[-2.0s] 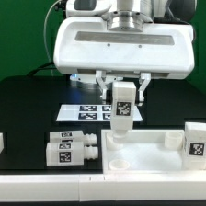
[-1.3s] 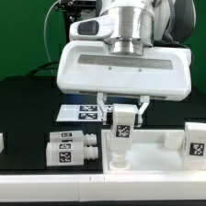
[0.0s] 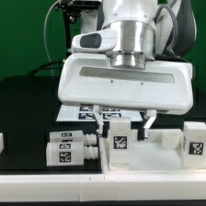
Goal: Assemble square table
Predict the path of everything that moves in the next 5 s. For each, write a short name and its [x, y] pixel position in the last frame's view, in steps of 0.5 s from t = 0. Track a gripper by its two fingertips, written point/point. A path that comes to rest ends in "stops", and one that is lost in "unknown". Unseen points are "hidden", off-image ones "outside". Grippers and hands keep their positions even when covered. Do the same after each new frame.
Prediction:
white table leg: [120, 144] [120, 144] [120, 144] [121, 144] [123, 144] [124, 144] [123, 145] stops
gripper: [110, 137]/[135, 139] [98, 132]/[142, 134] [103, 130]/[148, 131] [114, 131]/[138, 132] [114, 132]/[131, 135] [120, 132]/[126, 139] [119, 133]/[126, 141] [115, 131]/[148, 141] [104, 136]/[147, 139] [115, 136]/[133, 139] [116, 136]/[126, 141]

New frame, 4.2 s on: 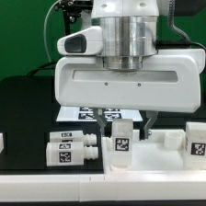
gripper: [111, 136]/[139, 138] [115, 136]/[131, 140] [119, 136]/[124, 142] [118, 133]/[132, 145] [108, 135]/[143, 144] [107, 137]/[144, 141] [116, 137]/[132, 141] [125, 138]/[128, 144] [119, 136]/[139, 147] [104, 138]/[143, 145] [98, 140]/[138, 140]

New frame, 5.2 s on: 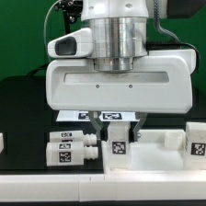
gripper: [104, 140]/[132, 141] [108, 139]/[124, 143] [114, 137]/[117, 144] [115, 136]/[121, 144] [112, 134]/[143, 146] [105, 137]/[150, 142] [114, 139]/[132, 142] [116, 137]/[127, 144] [122, 136]/[121, 143] [122, 136]/[116, 143] [133, 116]/[127, 130]

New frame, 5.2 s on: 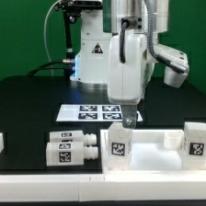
white table leg: [195, 146] [195, 146] [195, 146] [195, 146] [195, 146] [195, 146] [195, 146] [195, 146] [196, 146] [194, 144] [188, 139]
white square tabletop: [150, 155] [150, 155] [150, 155] [150, 155] [150, 155] [150, 155] [150, 155] [150, 155] [150, 155] [148, 154] [143, 153]
white table leg: [71, 154] [71, 154] [71, 154] [71, 154] [71, 154] [71, 154] [71, 154] [71, 154] [71, 154] [69, 154] [64, 154]
white table leg: [72, 141] [72, 141] [72, 141] [72, 141] [72, 141] [72, 141] [72, 141] [72, 141] [72, 141] [68, 141] [59, 143]
gripper: [137, 110]/[131, 123] [137, 111]/[131, 125] [146, 107]/[148, 120] [155, 104]/[161, 118] [151, 105]/[156, 118] [150, 107]/[156, 120] [140, 124]/[145, 138] [141, 132]/[146, 148] [142, 138]/[142, 141] [143, 137]/[143, 139] [134, 135]/[135, 136]

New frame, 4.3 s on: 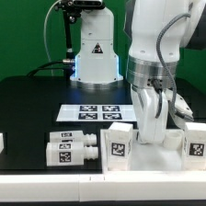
white table leg: [120, 146] [122, 146] [123, 145] [129, 144] [149, 138] [162, 129] [169, 122] [168, 116] [158, 111] [159, 108] [169, 109]
white table leg: [196, 146] [190, 141] [185, 136] [178, 130] [168, 119] [158, 111] [144, 108] [123, 106] [112, 104] [109, 105] [116, 107]
white square tabletop: [150, 155] [145, 153] [139, 152] [133, 150] [127, 145] [128, 141] [131, 137] [125, 135] [119, 132] [126, 131] [141, 132]
white table leg: [71, 154] [66, 154] [61, 155] [56, 156] [53, 157] stops
white table leg: [72, 141] [63, 142] [54, 143] [45, 144] [38, 145] stops
gripper: [142, 139]/[142, 140] [137, 135]/[138, 137] [123, 135]/[124, 136] [108, 134]/[110, 136] [90, 135]/[93, 136] [86, 136]/[89, 137] [86, 137]/[89, 138] [91, 142]/[94, 141] [106, 137]/[107, 136] [110, 139]/[110, 138] [143, 142]/[143, 141]

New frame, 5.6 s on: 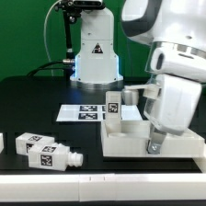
white table leg: [172, 113] hidden hidden hidden hidden hidden hidden hidden [174, 124] stops
white table leg: [113, 113] [114, 117] [115, 118] [116, 123] [115, 122] [115, 122] [115, 123] stops
white square tabletop: [151, 139] [152, 144] [152, 145] [154, 153] [153, 151] [153, 151] [153, 153] [151, 155] stops
gripper: [153, 151]/[153, 150] [153, 157]/[152, 156] [156, 158]/[155, 157] [160, 168]/[159, 167] [159, 167]/[159, 166] [157, 167]/[156, 166] [161, 168]/[160, 167] [161, 171]/[156, 165] [151, 147]/[151, 140] [135, 139]/[143, 135] [82, 117]/[98, 113]

